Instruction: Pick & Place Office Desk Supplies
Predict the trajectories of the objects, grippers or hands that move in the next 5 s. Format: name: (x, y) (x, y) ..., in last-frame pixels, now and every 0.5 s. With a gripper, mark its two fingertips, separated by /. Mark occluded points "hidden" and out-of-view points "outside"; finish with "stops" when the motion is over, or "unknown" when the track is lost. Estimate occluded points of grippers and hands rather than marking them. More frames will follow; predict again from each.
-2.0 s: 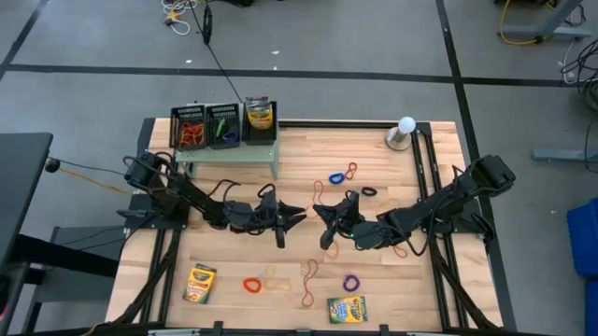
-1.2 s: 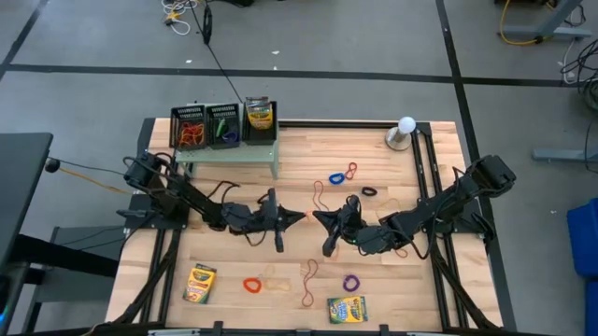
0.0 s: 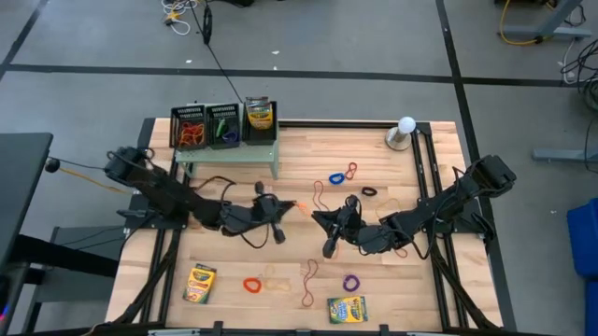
orange rubber band: (302, 208) (246, 152) (199, 117) (196, 116) (195, 120) (195, 125) stops
robot's left gripper: (296, 202)/(296, 202) (241, 152)/(241, 152) (194, 112)/(194, 112) (182, 105)/(182, 105) (188, 119)/(189, 119) (183, 122)/(190, 125) (204, 130)/(208, 133) (245, 169)/(245, 170) (256, 189)/(256, 190) stops
robot's right gripper: (312, 215)/(313, 212) (312, 217)/(314, 213) (314, 215)/(314, 215) (314, 215)/(314, 215) (313, 216)/(314, 215) (313, 216)/(314, 215) (315, 215)/(316, 214) (327, 213)/(328, 212) (368, 199)/(368, 198) (378, 192)/(381, 193) (372, 188)/(378, 189)

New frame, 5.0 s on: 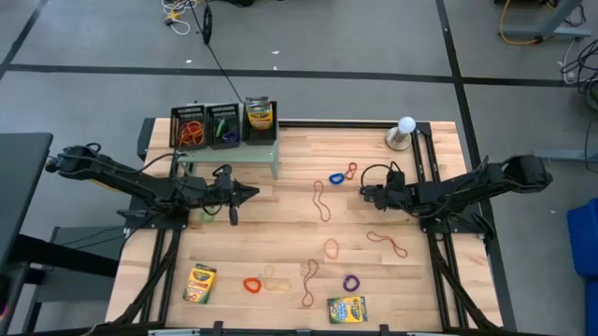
black hair tie: (369, 191) hidden hidden hidden hidden hidden hidden hidden (323, 198) (318, 195) (318, 194)
robot's left gripper: (260, 190)/(260, 191) (260, 190)/(260, 191) (260, 190)/(260, 191) (260, 190)/(260, 191) (260, 190)/(260, 191) (260, 190)/(260, 191) (260, 190)/(260, 191) (260, 190)/(260, 191) (260, 185)/(260, 186) (286, 197)/(286, 199) (306, 189)/(310, 201)
robot's right gripper: (372, 188)/(378, 189) (372, 188)/(374, 188) (372, 189)/(375, 189) (366, 192)/(371, 191) (362, 197)/(369, 195) (358, 204)/(366, 200) (356, 215)/(361, 208) (339, 205)/(340, 204) (330, 194)/(330, 193) (324, 192)/(324, 191) (324, 191)/(324, 190)

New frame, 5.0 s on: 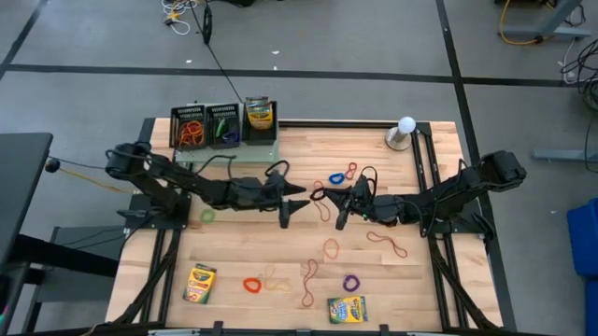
black hair tie: (318, 194) (301, 183) (285, 171) (265, 157) (244, 142) (227, 129) stops
robot's left gripper: (306, 189)/(310, 201) (315, 192)/(316, 195) (289, 173)/(290, 174) (230, 128)/(231, 128) (225, 117)/(227, 118) (213, 110)/(222, 116) (238, 140)/(240, 143) (266, 177)/(266, 177) (274, 197)/(274, 197) stops
robot's right gripper: (324, 191)/(324, 190) (323, 193)/(323, 192) (321, 198)/(325, 190) (323, 195)/(323, 193) (323, 195)/(323, 194) (322, 196)/(323, 196) (322, 196)/(323, 196) (322, 197)/(323, 196) (324, 197)/(325, 196) (352, 207)/(353, 206) (377, 237)/(381, 230)

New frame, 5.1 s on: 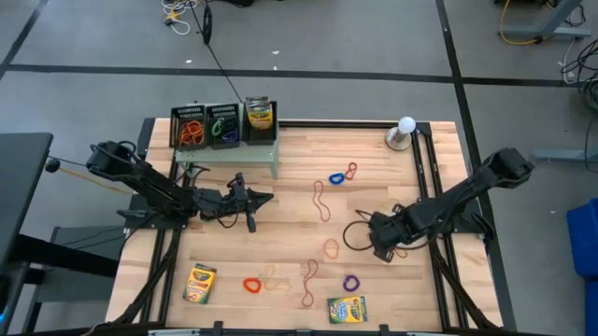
long red rubber band: (387, 245) (387, 245) (380, 243) (331, 225) (305, 220) (304, 225) (291, 214) (249, 182) (207, 149) (193, 135) (193, 133)
robot's left gripper: (273, 195)/(274, 196) (276, 197)/(276, 197) (275, 211)/(275, 212) (275, 212)/(275, 223) (295, 202)/(298, 217) (303, 208)/(304, 217) (282, 198)/(282, 198) (232, 139)/(232, 139) (188, 100)/(188, 100) (170, 110)/(170, 110) (166, 109)/(167, 109)
robot's right gripper: (381, 240)/(384, 233) (385, 242)/(386, 237) (376, 237)/(377, 237) (320, 225)/(320, 225) (304, 217)/(304, 217) (304, 222)/(304, 222) (305, 219)/(307, 213) stops

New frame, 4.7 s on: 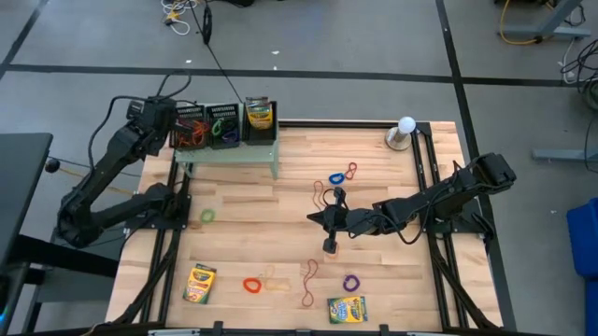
red hair tie: (252, 285) (252, 285) (252, 285) (252, 285) (252, 285) (252, 285) (252, 285) (254, 285) (249, 253) (240, 198) (222, 137)
robot's left gripper: (167, 109)/(167, 109) (176, 111)/(176, 111) (184, 118)/(191, 121) (173, 124)/(182, 129) (193, 151)/(195, 153) (237, 197)/(238, 198) (246, 258)/(246, 261) (253, 275)/(253, 285) (252, 275)/(252, 276) (241, 203)/(241, 203) (212, 131)/(213, 132)
robot's right gripper: (308, 217)/(308, 216) (308, 217)/(308, 216) (308, 217)/(308, 217) (307, 218)/(308, 218) (307, 218)/(308, 217) (310, 220)/(310, 220) (319, 229)/(319, 228) stops

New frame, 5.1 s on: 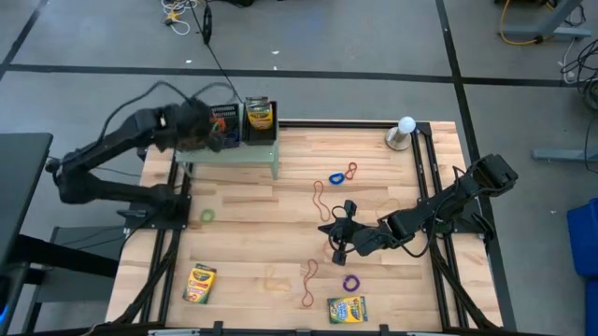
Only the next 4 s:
robot's left gripper: (211, 124)/(211, 124) (216, 120)/(219, 123) (221, 131)/(225, 135) (269, 193)/(269, 194) (271, 208)/(271, 208) (271, 211)/(271, 211) (271, 211)/(272, 212) (272, 208)/(272, 209) (273, 204)/(273, 205)
robot's right gripper: (319, 228)/(319, 228) (319, 229)/(319, 228) (319, 227)/(319, 226) (317, 225)/(317, 224) (316, 243)/(317, 237) (320, 266)/(319, 253) (312, 281)/(307, 265) (313, 280)/(307, 268) (309, 275)/(308, 272)

